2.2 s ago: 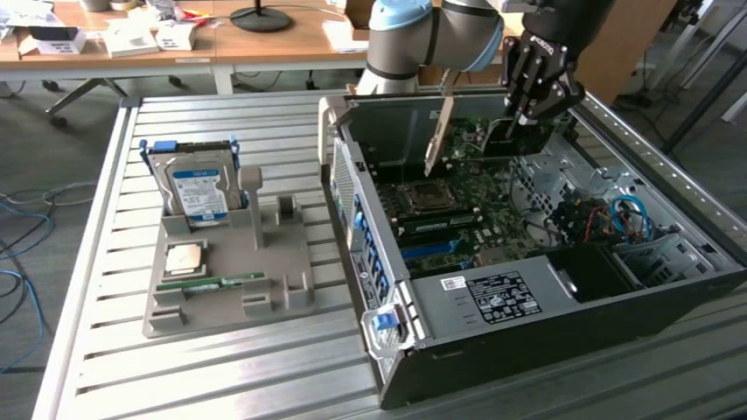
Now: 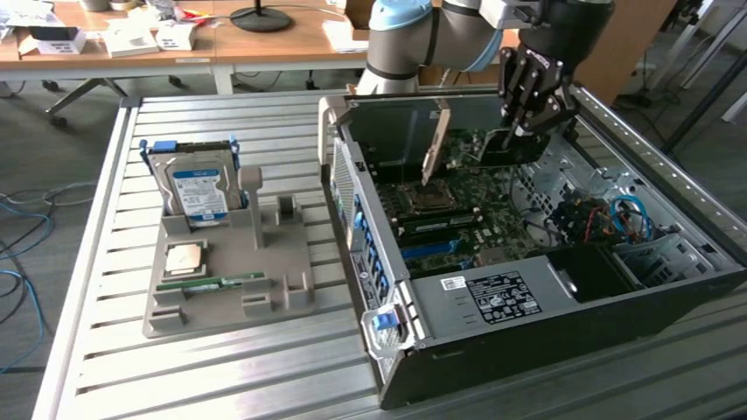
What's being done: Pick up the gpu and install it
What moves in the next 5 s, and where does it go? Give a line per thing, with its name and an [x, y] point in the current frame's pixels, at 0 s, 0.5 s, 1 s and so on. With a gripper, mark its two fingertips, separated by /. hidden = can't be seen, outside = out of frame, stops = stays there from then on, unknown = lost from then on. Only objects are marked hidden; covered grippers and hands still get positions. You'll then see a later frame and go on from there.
graphics card with metal bracket: [487, 145] [485, 148] [484, 149] [484, 149] [482, 153] [480, 157] [479, 161] [477, 163] stops
gripper: [504, 136]/[510, 144] [503, 138]/[509, 147] [502, 141]/[508, 150] [502, 142]/[508, 150] [501, 145]/[506, 154] [499, 150]/[504, 158] [497, 154]/[502, 162] [496, 157]/[501, 165] stops

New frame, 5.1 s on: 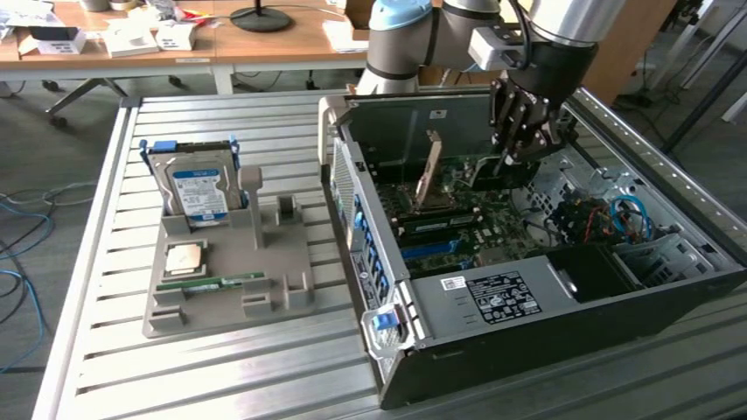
graphics card with metal bracket: [476, 169] [475, 173] [474, 177] [473, 182] [471, 186] [471, 187] [469, 191] [467, 195] [465, 197] [463, 199] [460, 200]
gripper: [495, 163]/[501, 172] [495, 166]/[501, 175] [493, 171]/[499, 180] [491, 176]/[497, 184] [490, 178]/[496, 187] [489, 179]/[495, 188] [487, 183]/[492, 192] [486, 186]/[491, 195] [484, 188]/[489, 197] [482, 189]/[487, 198] [479, 192]/[484, 200]

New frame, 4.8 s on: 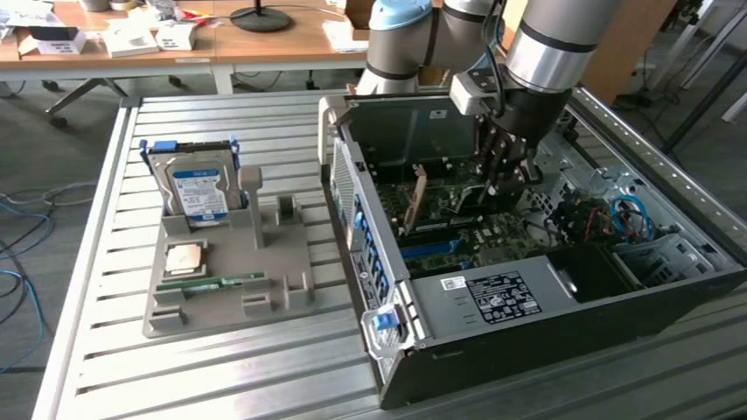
graphics card with metal bracket: [461, 199] [459, 202] [456, 204] [454, 207] [452, 208] [451, 209] [449, 210] [448, 211] [446, 213] stops
gripper: [480, 190]/[485, 199] [478, 193]/[483, 202] [477, 194]/[482, 203] [474, 196]/[479, 205] [473, 198]/[478, 207] [472, 199]/[476, 207] [469, 200]/[474, 209] [468, 203]/[473, 211] stops

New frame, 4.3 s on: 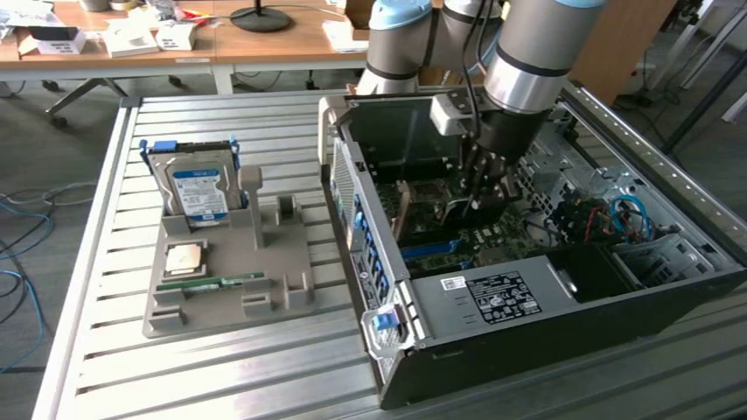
gripper: [465, 203]/[469, 212] [464, 205]/[469, 214] [464, 207]/[469, 216] [461, 208]/[466, 217] [460, 209]/[464, 218] [458, 209]/[463, 218] [456, 209]/[461, 218] stops

